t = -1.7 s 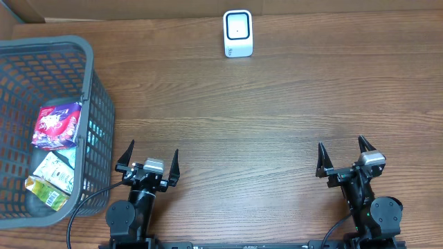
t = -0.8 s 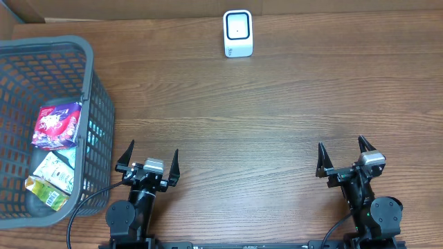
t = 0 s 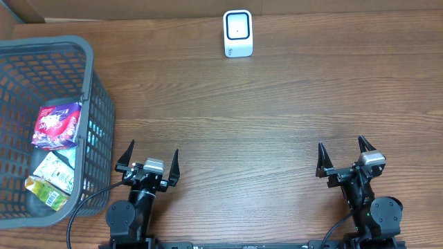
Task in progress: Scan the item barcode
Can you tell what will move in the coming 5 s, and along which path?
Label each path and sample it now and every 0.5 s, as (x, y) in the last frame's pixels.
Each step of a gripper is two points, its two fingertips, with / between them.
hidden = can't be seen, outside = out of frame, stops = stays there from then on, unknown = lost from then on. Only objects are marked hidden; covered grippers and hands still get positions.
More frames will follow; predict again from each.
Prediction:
left gripper: (133, 140)/(177, 149) (133, 137)/(179, 147) (133, 134)/(180, 146) (132, 123)/(179, 134) (134, 102)/(174, 110) (137, 92)/(156, 92) (96, 80)/(108, 85) (38, 78)/(60, 97) (48, 81)/(66, 96) (59, 87)/(75, 103) (63, 91)/(78, 108)
right gripper: (320, 142)/(361, 136) (319, 144)/(360, 135) (318, 145)/(358, 135) (320, 140)/(361, 128) (322, 125)/(362, 115) (310, 106)/(330, 108) (300, 106)/(311, 104) stops

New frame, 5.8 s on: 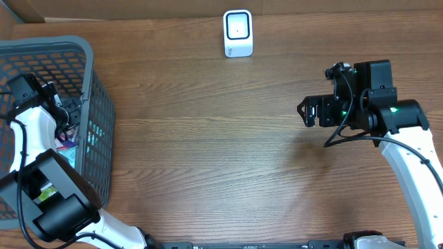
red and purple pack: (57, 126) (57, 127) (44, 110) (35, 82) (83, 58) (196, 99) (215, 123) (223, 133) stops
left gripper: (64, 105)/(75, 123) (69, 104)/(77, 123) (50, 86)/(57, 100) (41, 63)/(47, 82) (99, 50)/(100, 83) (209, 70)/(211, 95) (222, 68)/(222, 94) (158, 27)/(165, 57) (33, 70)/(52, 93) (42, 99)/(61, 114) (60, 114)/(74, 126)

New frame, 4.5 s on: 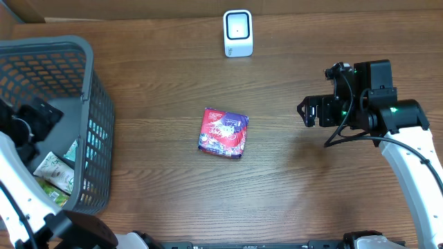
teal packet: (82, 145) (82, 145) (82, 145) (82, 145) (80, 142) (77, 142) (77, 141) (73, 125) (61, 86) (152, 50) (258, 99)
left gripper: (43, 100)/(62, 115) (61, 115)/(75, 127) (70, 126)/(79, 142) (73, 129)/(80, 148) (74, 127)/(79, 143) (74, 128)/(78, 142) (74, 129)/(77, 142) (71, 116)/(75, 127) (66, 82)/(72, 89) (154, 47)/(158, 57) (262, 86)/(264, 104)

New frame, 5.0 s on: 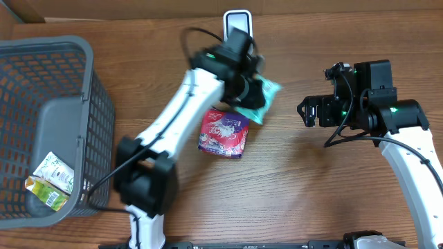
teal packet: (258, 99) (275, 140) stops
white tube with gold cap: (62, 176) (62, 176) hidden (62, 176) (62, 176) (62, 176) hidden hidden hidden (64, 161) (64, 161)
left gripper: (262, 86)/(264, 104) (267, 72)/(270, 95) (152, 40)/(159, 72) (62, 75)/(79, 97) (55, 118)/(73, 134) (67, 146)/(77, 163) (60, 166)/(68, 184) (58, 159)/(68, 176) (53, 134)/(67, 146) (54, 122)/(69, 135) (64, 139)/(68, 159)

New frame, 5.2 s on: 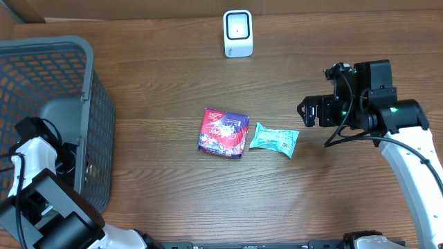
red and purple pack: (223, 133) (223, 133) (223, 133) (223, 133) (223, 133) (228, 134) (233, 135) (238, 136) stops
teal packet: (275, 140) (275, 140) (275, 140) (275, 140) (275, 140) (278, 139) (282, 139) stops
white tube with gold cap: (64, 161) (60, 159) (44, 136) (77, 108) (147, 86) (165, 101) (183, 117) (200, 132) stops
left gripper: (68, 145)/(68, 169) (67, 143)/(67, 166) (56, 124)/(53, 143) (85, 104)/(86, 119) (147, 93)/(156, 104) (145, 82)/(154, 100) (143, 71)/(152, 95) (141, 61)/(150, 91) (77, 103)/(93, 122) (42, 134)/(61, 146) (49, 147)/(65, 162)

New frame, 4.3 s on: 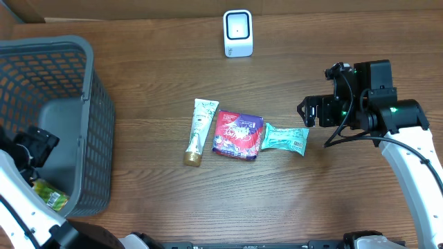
green and yellow pouch: (47, 193) hidden hidden hidden (33, 89) (72, 101) (121, 118) (170, 134) (180, 137) stops
left gripper: (39, 129)/(59, 140) (46, 142)/(63, 155) (54, 154)/(68, 171) (61, 167)/(72, 187) (42, 105)/(51, 119) (74, 105)/(85, 115) (120, 121)/(133, 128) (165, 138)/(180, 140) (164, 143)/(178, 143) (151, 146)/(164, 144) (152, 170)/(169, 164)

